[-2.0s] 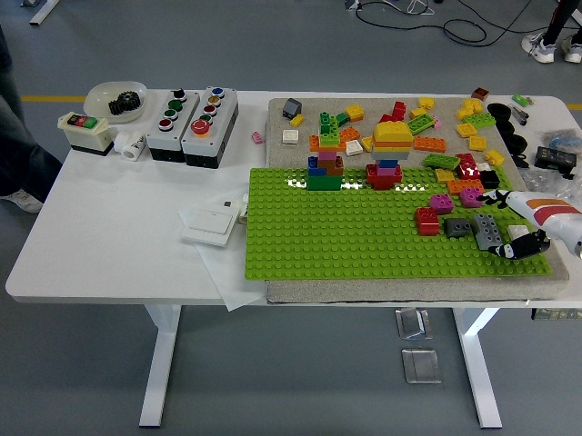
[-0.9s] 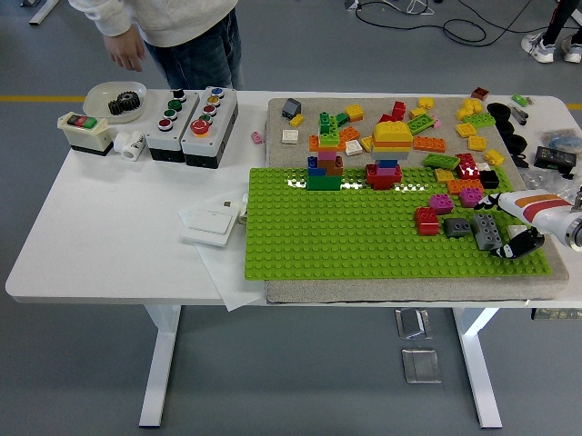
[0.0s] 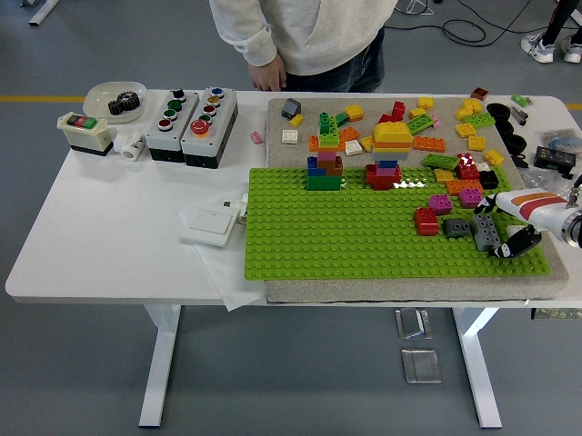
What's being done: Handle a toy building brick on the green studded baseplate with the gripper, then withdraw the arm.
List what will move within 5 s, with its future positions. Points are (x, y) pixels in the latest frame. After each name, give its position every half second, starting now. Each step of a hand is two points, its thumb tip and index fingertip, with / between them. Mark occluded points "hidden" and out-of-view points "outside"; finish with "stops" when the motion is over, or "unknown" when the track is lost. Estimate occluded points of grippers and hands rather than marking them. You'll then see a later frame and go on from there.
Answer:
light gray rectangular brick: (486, 232) (482, 230) (478, 223) (453, 213) (422, 235) (404, 249) (394, 260) stops
robot hand: (488, 253)/(474, 213) (482, 247)/(471, 211) (477, 240)/(467, 203) (452, 232)/(442, 192) (421, 254)/(411, 214) (403, 268)/(393, 229) (393, 278)/(385, 239) (393, 278)/(387, 239) (396, 278)/(390, 239) (394, 276)/(388, 236) (395, 278)/(385, 233)
human hand on the left: (284, 85)/(277, 92) (299, 81)/(294, 91) (273, 84)/(266, 88) (273, 93)/(252, 96) (273, 99)/(248, 97) stops

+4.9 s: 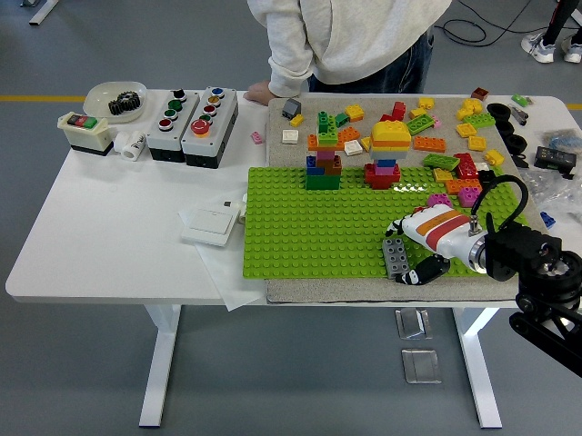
robot hand: (395, 278)/(386, 234) (395, 278)/(383, 228) (396, 278)/(383, 219) (387, 285)/(388, 255) (388, 292)/(390, 260) (391, 288)/(393, 260) (394, 285)/(397, 260) (394, 286)/(395, 260) (394, 283)/(395, 260) (397, 287)/(395, 261) (404, 259)/(403, 232)
human hand on the right: outside outside outside outside outside outside outside outside outside (374, 5)/(379, 22) (393, 112)/(403, 120)

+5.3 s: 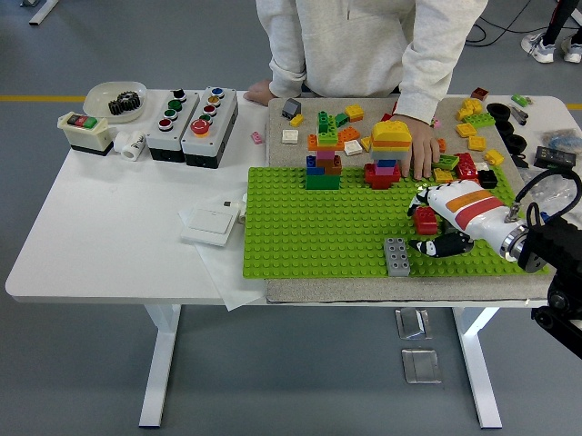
robot hand: (408, 243)/(408, 214) (442, 233)/(436, 185) (453, 238)/(455, 204) (455, 241)/(457, 212) (453, 241)/(459, 218) (457, 237)/(463, 219) (457, 236)/(462, 219) (457, 236)/(461, 215) (452, 234)/(456, 212) (448, 237)/(452, 216) (449, 237)/(452, 217)
human hand on the right: (405, 175)/(417, 179) (404, 176)/(417, 180) (404, 176)/(417, 180) (404, 176)/(417, 180) (404, 176)/(417, 180) (404, 176)/(417, 180) (404, 176)/(417, 180) (420, 169)/(441, 184) (416, 179)/(430, 193) (412, 182)/(427, 196) (409, 181)/(423, 198)

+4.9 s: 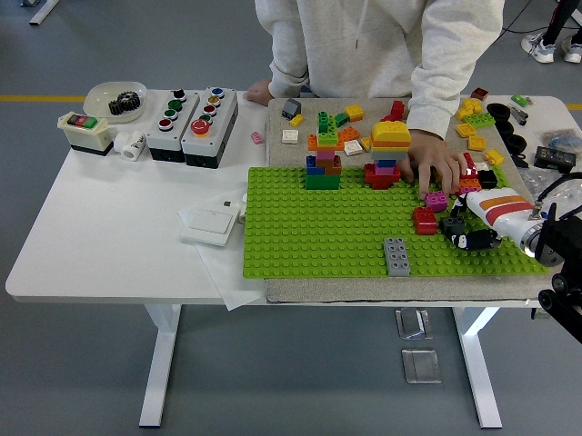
dark gray square brick: (452, 226) (453, 227) (456, 218) (439, 223) (419, 236) (405, 248) stops
robot hand: (449, 237)/(452, 216) (449, 238)/(454, 218) (451, 229)/(457, 209) (436, 233)/(441, 214) (416, 246)/(419, 227) (403, 259)/(405, 239) (402, 260)/(404, 239) stops

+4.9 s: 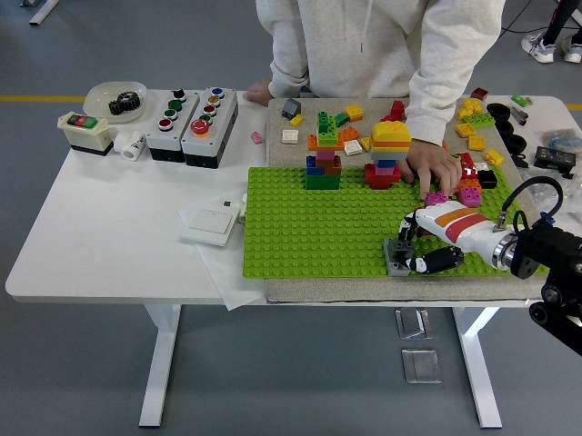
robot hand: (399, 262)/(401, 240) (398, 263)/(400, 241) (398, 263)/(399, 241) (400, 262)/(398, 240) (397, 262)/(395, 236) (400, 245)/(402, 218) (407, 266)/(405, 235) (404, 275)/(402, 247) (401, 275)/(402, 248) (397, 274)/(400, 248) (397, 273)/(399, 247)

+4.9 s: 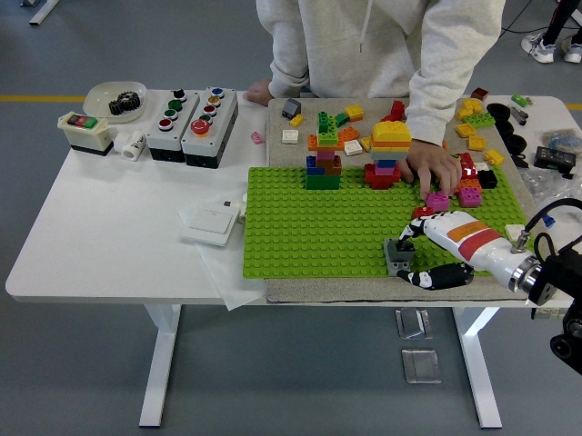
human hand on the left: (271, 101)/(246, 97) (271, 101)/(246, 97) (271, 101)/(246, 97) (271, 101)/(246, 97) (271, 101)/(246, 97) (272, 97)/(248, 97) (222, 82)/(213, 87) outside outside outside outside
human hand on the right: (409, 181)/(424, 198) (409, 181)/(424, 198) (409, 181)/(424, 198) (409, 181)/(424, 198) (410, 181)/(424, 195) (405, 156)/(427, 174) (362, 83)/(379, 86) (198, 76)/(208, 80) outside outside outside

